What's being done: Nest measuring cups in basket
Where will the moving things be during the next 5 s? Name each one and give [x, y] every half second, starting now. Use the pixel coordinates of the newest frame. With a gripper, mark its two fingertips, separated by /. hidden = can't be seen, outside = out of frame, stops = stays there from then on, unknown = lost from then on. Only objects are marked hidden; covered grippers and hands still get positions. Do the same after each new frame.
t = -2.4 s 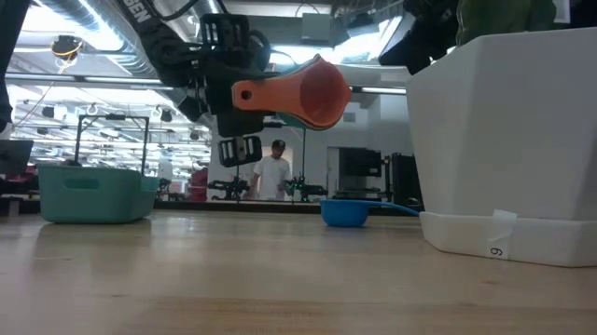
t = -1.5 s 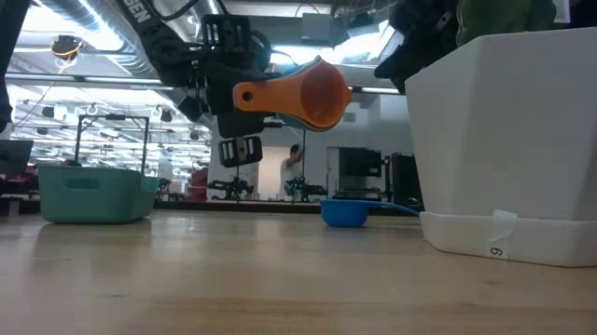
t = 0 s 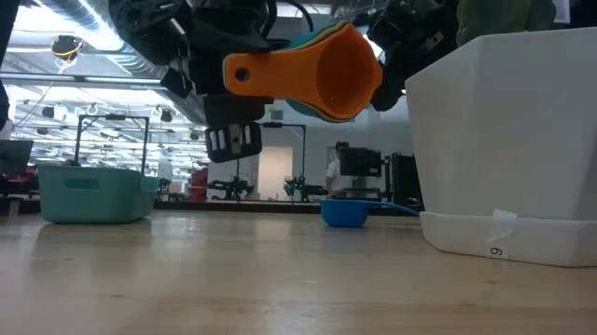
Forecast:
stack of colorful measuring cups: [313, 73] [324, 91] [329, 101] [330, 104] [330, 104] [330, 105] [330, 105] stops
robot's left gripper: [268, 91]/[266, 51] [294, 114]/[297, 80] [310, 129]/[316, 99] [314, 135]/[321, 107] stops
robot's right gripper: [361, 97]/[359, 99] [360, 96]/[358, 98] [360, 96]/[358, 98] [360, 96]/[358, 98] [350, 103]/[349, 104] [346, 107]/[345, 108] [348, 116]/[348, 117] [347, 114]/[346, 115] [349, 115]/[348, 115] [359, 119]/[358, 120] [358, 117]/[357, 119]

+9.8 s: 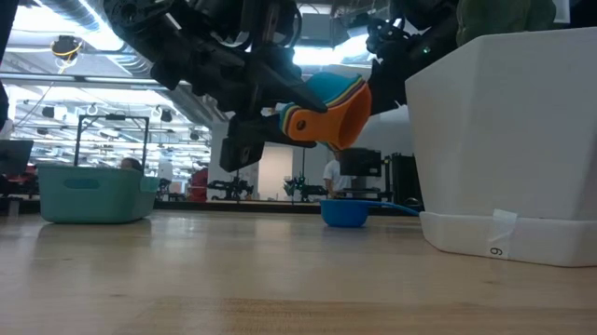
stack of colorful measuring cups: [328, 111] [325, 99] [315, 54] [238, 50] [221, 87] [230, 83] [244, 65] [256, 50] stops
robot's left gripper: [315, 140]/[324, 111] [317, 141]/[326, 113] [309, 78]/[312, 46] [219, 57]/[223, 31] [201, 85]/[209, 56] [220, 72]/[225, 42] [228, 66]/[233, 36] [254, 37]/[257, 5] stops
robot's right gripper: [351, 113]/[357, 120] [348, 109]/[355, 117] [346, 106]/[353, 114] [345, 100]/[350, 113] [333, 54]/[320, 74] [299, 50]/[289, 67] [271, 69]/[270, 78] [262, 64]/[264, 73] [263, 63]/[263, 67] stops

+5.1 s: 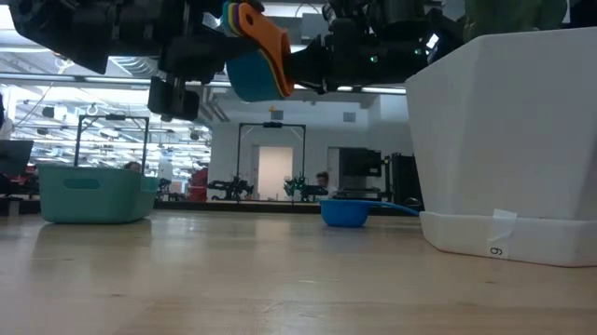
stack of colorful measuring cups: [258, 54] [262, 62] [265, 71] [271, 87] [276, 145] [282, 168] [288, 181] [293, 196] [298, 199] stops
robot's left gripper: [255, 39]/[259, 7] [239, 52]/[245, 9] [205, 60]/[213, 11] [187, 109]/[188, 66] [213, 115]/[208, 87] [214, 123]/[211, 98] [214, 123]/[210, 98] [214, 123]/[210, 98] [215, 124]/[212, 100] stops
robot's right gripper: [263, 66]/[263, 67] [264, 73]/[264, 74] [268, 86]/[268, 88] [270, 96]/[269, 98] [272, 152]/[272, 154] [279, 183]/[277, 185] [281, 185]/[279, 187] [281, 185]/[279, 188] [276, 179]/[272, 184] [283, 138]/[278, 148] [344, 158]/[338, 166]

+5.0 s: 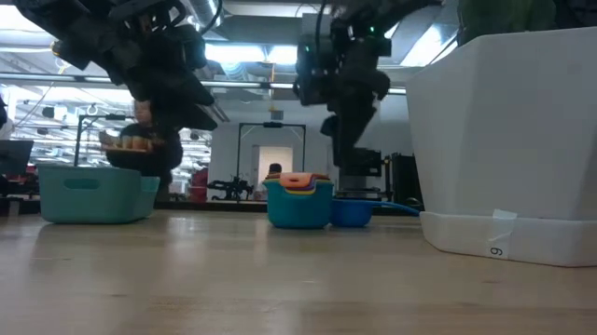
blue measuring cup: [358, 212] [358, 212] [358, 212] [358, 212] [364, 211] [353, 181] [307, 148] [272, 127] [266, 122] stops
robot's left gripper: [216, 125]/[213, 103] [215, 125]/[212, 103] [217, 126]/[215, 105] [217, 126]/[215, 106] [222, 130]/[223, 113] [232, 122]/[239, 109] [242, 109]/[252, 94] [246, 110]/[254, 91] [247, 110]/[253, 92] [248, 106]/[252, 97] [250, 101]/[250, 100]
robot's right gripper: [344, 158]/[338, 166] [361, 197]/[357, 203] [345, 210]/[344, 214] [345, 212]/[345, 213] [351, 213]/[351, 213] [350, 181]/[351, 181] [290, 137]/[291, 137] [272, 120]/[273, 120] [265, 115]/[266, 115] stops

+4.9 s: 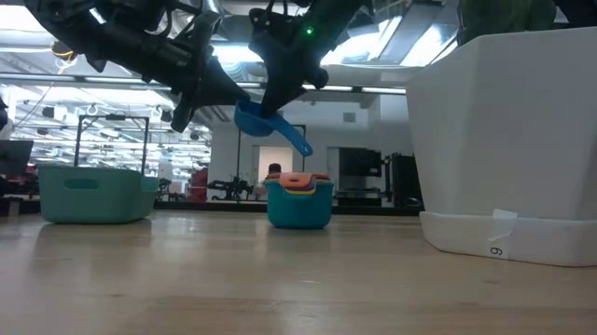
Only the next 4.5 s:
blue measuring cup: [265, 123] [264, 126] [260, 133] [268, 112] [277, 111] [285, 116] [294, 122] [299, 150] [303, 157] [300, 159]
robot's left gripper: [250, 101]/[250, 100] [250, 101]/[250, 100] [249, 102]/[250, 102] [252, 93]/[252, 93] [279, 18]/[279, 17] [302, 19]/[302, 19] [305, 100]/[305, 99] [308, 124]/[308, 123] [312, 134]/[312, 132] [312, 135]/[312, 132]
robot's right gripper: [265, 115]/[266, 115] [264, 115]/[266, 115] [259, 113]/[264, 114] [290, 74]/[293, 76] [370, 27]/[370, 32] [424, 53]/[424, 59] [425, 83]/[423, 88] stops

